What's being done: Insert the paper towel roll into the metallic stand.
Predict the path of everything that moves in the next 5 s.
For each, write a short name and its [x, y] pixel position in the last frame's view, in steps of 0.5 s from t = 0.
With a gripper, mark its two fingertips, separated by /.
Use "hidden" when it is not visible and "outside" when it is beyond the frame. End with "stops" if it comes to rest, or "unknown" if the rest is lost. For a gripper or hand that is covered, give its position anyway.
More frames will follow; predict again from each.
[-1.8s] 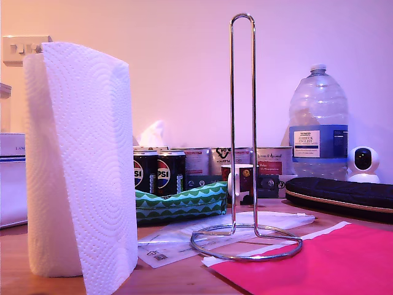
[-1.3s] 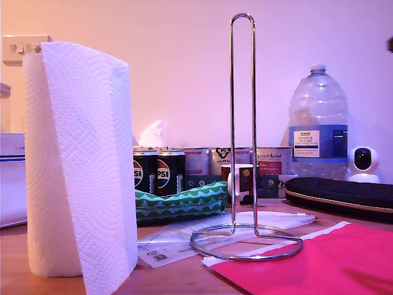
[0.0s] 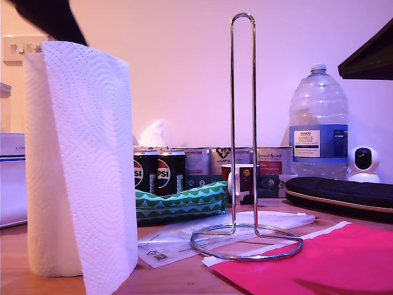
white paper towel roll: [80, 165] [76, 165] [72, 165] [74, 164] [75, 164] [71, 128] [67, 82] [67, 47] [78, 22] [92, 5] [93, 0]
metal wire stand: [246, 151] [246, 151] [246, 151] [246, 151] [246, 151] [236, 148] [225, 146] [208, 146] [191, 150] stops
clear plastic zip bag: [216, 235] [216, 235] [216, 235] [216, 235] [216, 235] [213, 236] [210, 236] [206, 236] [203, 237] stops
left gripper: [88, 57]/[92, 53] [77, 63]/[84, 56] [66, 69]/[75, 59] [68, 70]/[75, 62] [68, 70]/[75, 63] outside outside outside outside outside outside
right gripper: [341, 77]/[338, 68] [324, 97]/[321, 89] [306, 117]/[303, 110] [277, 163]/[274, 158] [258, 204]/[255, 199] [243, 216]/[241, 210] [229, 221]/[227, 215] [211, 227]/[209, 221] [195, 239]/[192, 232] [193, 248]/[190, 241] [192, 248]/[190, 241]

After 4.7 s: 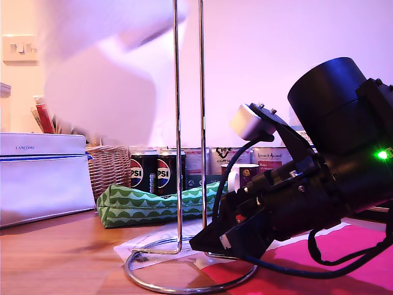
white paper towel roll: [95, 0] [92, 0] [86, 0] [98, 0] [107, 0] [109, 0] [129, 3] [144, 17] [156, 29] [154, 36] [152, 41]
metal wire stand: [191, 152] [191, 152] [190, 152] [198, 147] [203, 142] [193, 149] [193, 149] [191, 148] [189, 147] stops
clear plastic zip bag: [203, 237] [203, 237] [203, 237] [208, 236] [212, 235] stops
right gripper: [192, 248]/[190, 241] [192, 248]/[190, 241] [192, 248]/[189, 241] [193, 244]/[190, 237] [194, 241]/[191, 234] [195, 247]/[192, 240] [194, 247]/[191, 240] [193, 246]/[190, 239] [193, 247]/[190, 239] [202, 252]/[200, 245] [212, 236]/[210, 229]

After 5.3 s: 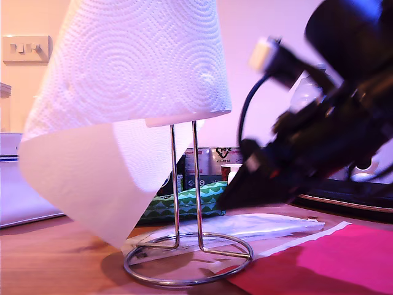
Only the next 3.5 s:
white paper towel roll: [151, 42] [153, 63] [158, 127] [161, 160] stops
left gripper: outside outside outside outside outside [85, 15]/[89, 11] [52, 30]/[55, 26] [11, 49]/[14, 45]
right gripper: [220, 209]/[217, 202] [248, 134]/[245, 127] [261, 105]/[258, 97] [287, 100]/[284, 92] [326, 91]/[323, 85] [364, 83]/[362, 77] outside outside

